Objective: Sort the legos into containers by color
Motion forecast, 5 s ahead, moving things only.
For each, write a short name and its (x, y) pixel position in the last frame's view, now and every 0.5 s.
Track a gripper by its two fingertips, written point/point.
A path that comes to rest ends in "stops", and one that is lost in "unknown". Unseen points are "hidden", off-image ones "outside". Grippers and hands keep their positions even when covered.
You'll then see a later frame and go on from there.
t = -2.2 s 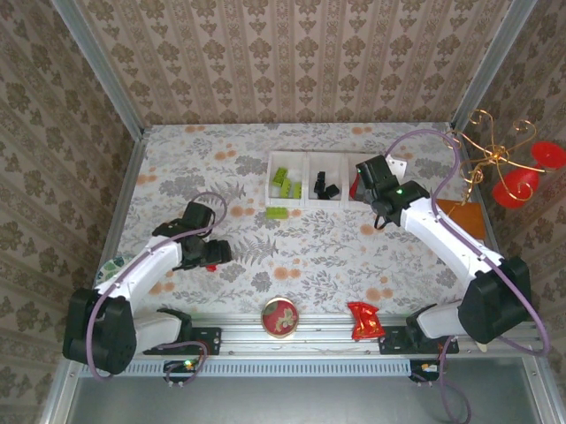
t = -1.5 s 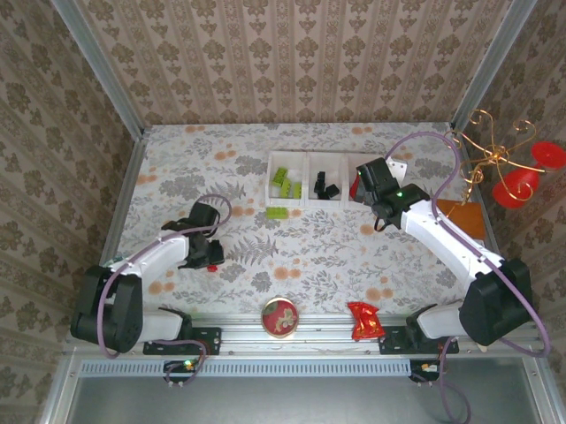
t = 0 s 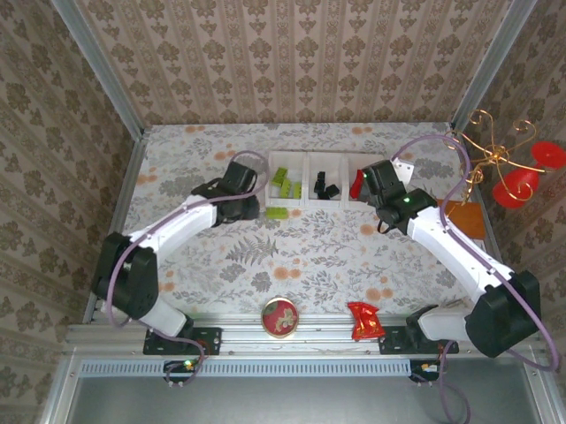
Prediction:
robot's left gripper: (246, 210)/(253, 210) (310, 169)/(315, 170) (354, 164)/(359, 166) (364, 168)/(369, 170) (364, 173)/(371, 175) (361, 172)/(373, 176) (342, 155)/(362, 160) (284, 165)/(312, 169) (247, 199)/(279, 204) (246, 213)/(276, 217) (253, 220)/(283, 226)
robot's right gripper: (373, 188)/(407, 198) (388, 190)/(423, 204) (397, 189)/(432, 205) (398, 189)/(432, 205) (398, 191)/(433, 208) (399, 191)/(433, 207) (399, 193)/(433, 209) (391, 193)/(426, 208) stops

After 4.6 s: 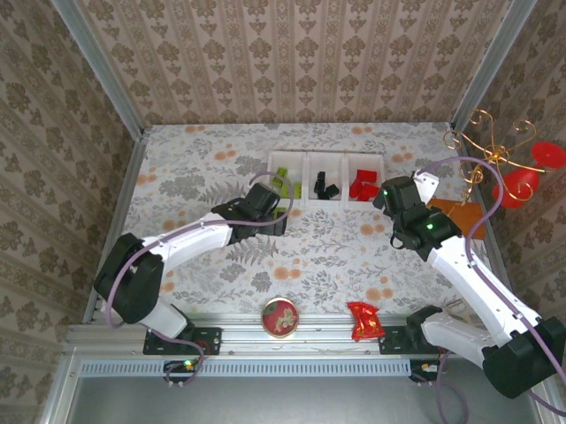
robot's left gripper: (247, 215)/(278, 220) (256, 219)/(285, 224) (261, 212)/(290, 216) (261, 211)/(290, 215) (263, 211)/(286, 212) (265, 211)/(283, 212) (258, 217)/(276, 218) (251, 218)/(270, 219) (257, 197)/(275, 200) (269, 187)/(286, 193) (279, 178)/(294, 189)

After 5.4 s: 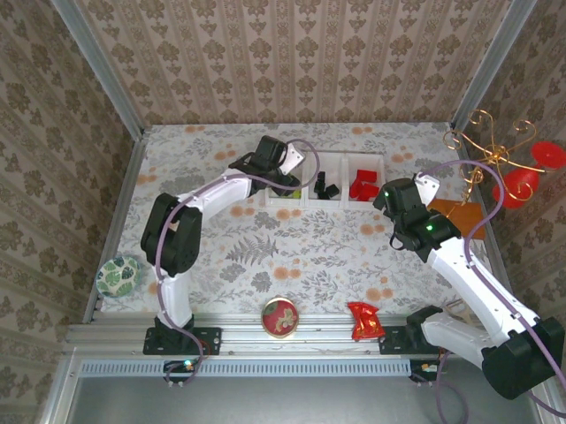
robot's left gripper: (280, 170)/(293, 182) (279, 171)/(291, 184) (280, 173)/(291, 187) (279, 168)/(294, 186) (278, 162)/(294, 182) (248, 159)/(274, 179) (183, 193)/(216, 196) (155, 215)/(188, 209) (160, 205)/(192, 202) (171, 202)/(202, 202) (175, 201)/(204, 202)
robot's right gripper: (390, 193)/(422, 210) (389, 194)/(421, 210) (388, 194)/(420, 210) (388, 194)/(420, 210) (388, 194)/(420, 210) (389, 192)/(421, 208) (387, 194)/(418, 209) (380, 195)/(412, 206) (388, 191)/(421, 200) (393, 189)/(426, 198) (392, 191)/(424, 196)

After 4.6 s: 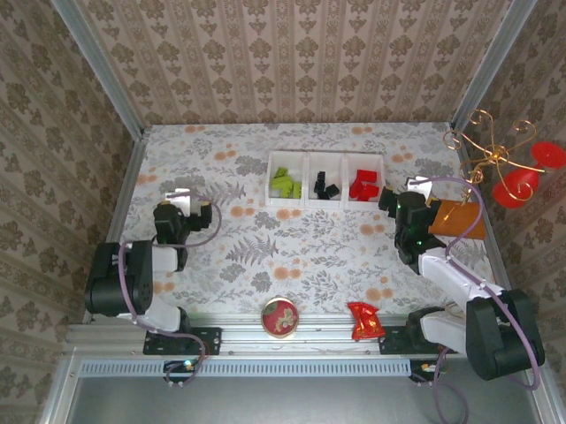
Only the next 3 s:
robot's right gripper: (393, 189)/(426, 197) (390, 191)/(423, 195) (383, 197)/(414, 199) (378, 191)/(409, 192) (376, 194)/(405, 193) stops

